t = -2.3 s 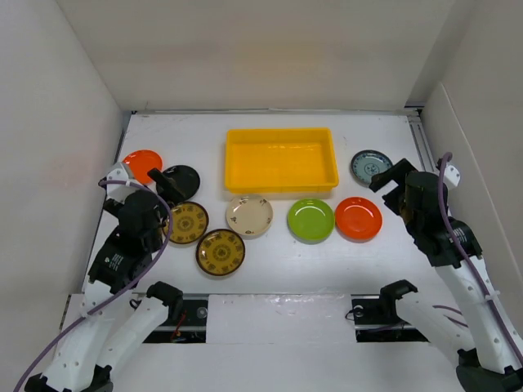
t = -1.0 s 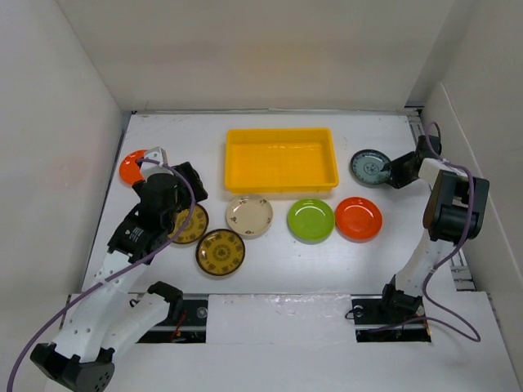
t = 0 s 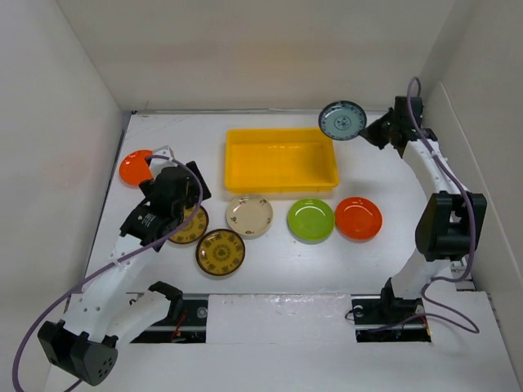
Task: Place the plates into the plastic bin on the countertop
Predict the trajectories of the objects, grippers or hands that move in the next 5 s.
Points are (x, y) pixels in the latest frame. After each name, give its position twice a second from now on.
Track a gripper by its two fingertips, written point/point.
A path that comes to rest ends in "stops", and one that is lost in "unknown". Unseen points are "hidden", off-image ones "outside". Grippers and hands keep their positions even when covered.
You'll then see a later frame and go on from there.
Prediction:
blue patterned plate: (342, 120) (318, 134) (300, 148) (286, 160) (286, 160) (286, 160) (286, 160) (286, 160) (286, 160) hidden hidden
yellow patterned plate: (186, 222) (186, 222) (186, 222) (186, 222) (186, 222) (187, 220) (190, 186) (258, 152) (286, 148) (287, 158) (287, 158)
robot's left gripper: (171, 196)/(202, 184) (161, 198)/(187, 180) (170, 217)/(189, 194) (181, 252)/(188, 223) (181, 253)/(184, 232) (183, 241)/(183, 239) (176, 200)/(177, 198) (255, 137)/(256, 136) (269, 149)/(272, 147) (240, 145)/(264, 130) (158, 203)/(168, 176)
robot's right gripper: (361, 133)/(361, 133) (303, 159)/(303, 159) (294, 149)/(311, 164) (283, 134)/(302, 145) (291, 141)/(307, 148) (304, 142)/(317, 146) (308, 142)/(321, 147) (322, 132)/(337, 141) (332, 132)/(349, 143) (333, 134)/(349, 145) (324, 146)/(340, 154)

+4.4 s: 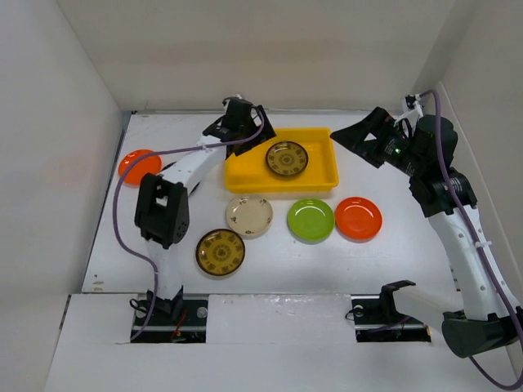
black plate: (179, 180) (179, 180) (179, 179) (185, 173) (236, 145) (286, 135) (286, 157) stops
orange plate: (140, 167) (140, 167) (140, 167) (140, 167) (140, 167) (140, 167) (140, 167) (140, 167) (140, 167) (144, 157) (147, 155)
robot's left gripper: (250, 146)/(274, 134) (159, 199)/(169, 172) (164, 201)/(170, 183) (172, 186)/(173, 185) (207, 117)/(208, 116) (268, 151)/(269, 150) (258, 155)/(281, 143) (141, 178)/(147, 150) (135, 193)/(138, 169) (138, 176)/(138, 175) (139, 174)/(141, 164)
robot's right gripper: (333, 133)/(349, 144) (325, 145)/(342, 154) (320, 152)/(336, 160) (320, 152)/(336, 160) (321, 152)/(337, 160) (324, 150)/(340, 159) (326, 150)/(342, 158) (321, 158)/(336, 166) (316, 171)/(329, 174) stops

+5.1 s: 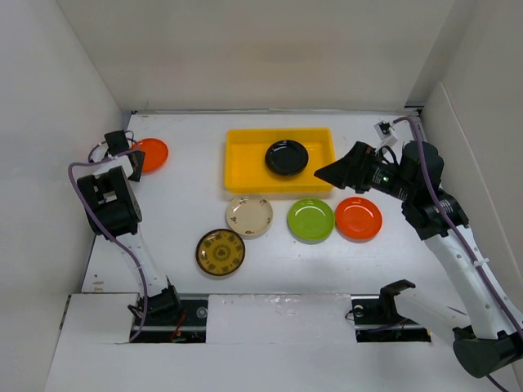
orange plate: (148, 155) (150, 151) (205, 121) (274, 138) (284, 157) stops
cream floral plate: (249, 215) (249, 215) (249, 215) (249, 215) (249, 215) (249, 215) (249, 215) (250, 215) (257, 213) (265, 210) (281, 175)
robot's left gripper: (139, 174)/(141, 162) (141, 167)/(141, 166) (164, 141)/(165, 140) (266, 137)/(267, 137) (262, 153)/(280, 144) (226, 162)/(252, 149) (175, 215)/(197, 194) (177, 222)/(198, 201) (177, 222)/(198, 201) (177, 224)/(198, 202) (192, 230)/(213, 211)
robot's right gripper: (316, 172)/(330, 175) (316, 171)/(331, 174) (319, 167)/(334, 170) (326, 171)/(343, 179) (318, 193)/(333, 198) (273, 219)/(290, 222) (261, 212)/(276, 215) (268, 214)/(270, 215) (274, 214)/(274, 214) (287, 212)/(287, 212) (306, 155)/(306, 155)

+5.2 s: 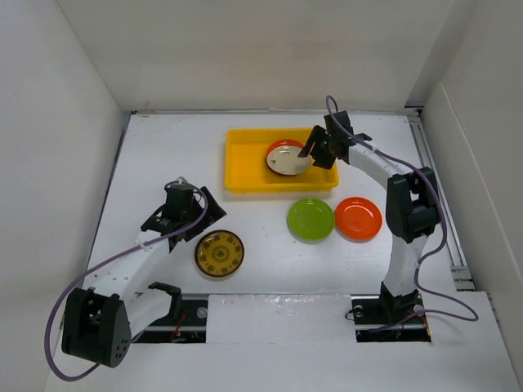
green plate: (311, 220) (310, 220) (308, 219) (305, 221) (306, 221) (307, 221) (293, 163) (283, 155) stops
orange plate: (358, 218) (358, 218) (358, 218) (358, 218) (362, 218) (365, 218) (365, 218) (365, 218) (365, 218) (363, 214) (374, 187)
robot's left gripper: (202, 228)/(224, 213) (283, 205)/(309, 203) (292, 214)/(318, 211) (281, 208)/(308, 205) (281, 215)/(297, 213) (286, 215)/(287, 214) (262, 139)/(263, 138) (263, 155)/(268, 152) (256, 163)/(280, 154) (239, 143)/(264, 132) (224, 152)/(248, 139)
robot's right gripper: (300, 155)/(313, 163) (318, 140)/(340, 152) (344, 149)/(365, 162) (335, 160)/(357, 172) (337, 160)/(358, 172) (349, 161)/(369, 175) (383, 186)/(396, 210) (385, 198)/(396, 223) (376, 214)/(385, 239) (372, 224)/(375, 234) (377, 218)/(377, 218)

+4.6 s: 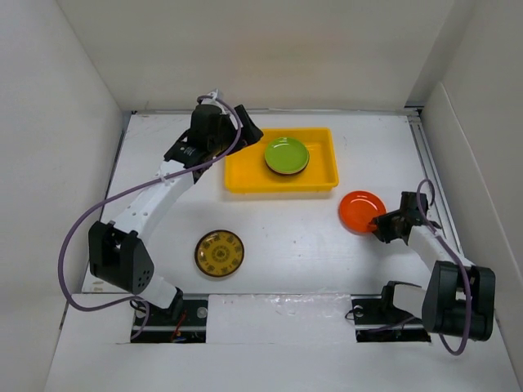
orange plate: (362, 212) (377, 179) (341, 160) (293, 155) (286, 154) (286, 154) (286, 154) (286, 154) (286, 154) hidden hidden
yellow patterned plate: (219, 253) (219, 253) (219, 253) (219, 253) (219, 253) (219, 253) (220, 251) (251, 188) (281, 150) (287, 155) (287, 154)
robot's left gripper: (237, 144)/(262, 133) (209, 159)/(232, 143) (170, 197)/(193, 176) (176, 190)/(203, 176) (156, 190)/(182, 173) (140, 197)/(163, 176) (140, 197)/(163, 176) (139, 197)/(162, 175) (142, 196)/(165, 175) (141, 196)/(164, 175) (115, 193)/(143, 170)
robot's right gripper: (372, 224)/(374, 231) (382, 214)/(382, 214) (345, 158)/(345, 158) (310, 152)/(312, 154) (289, 163)/(308, 173) (246, 240)/(260, 241) (238, 248)/(238, 248) (252, 187)/(252, 187) (304, 156)/(305, 157) (308, 135)/(330, 147) (363, 170)/(389, 181)

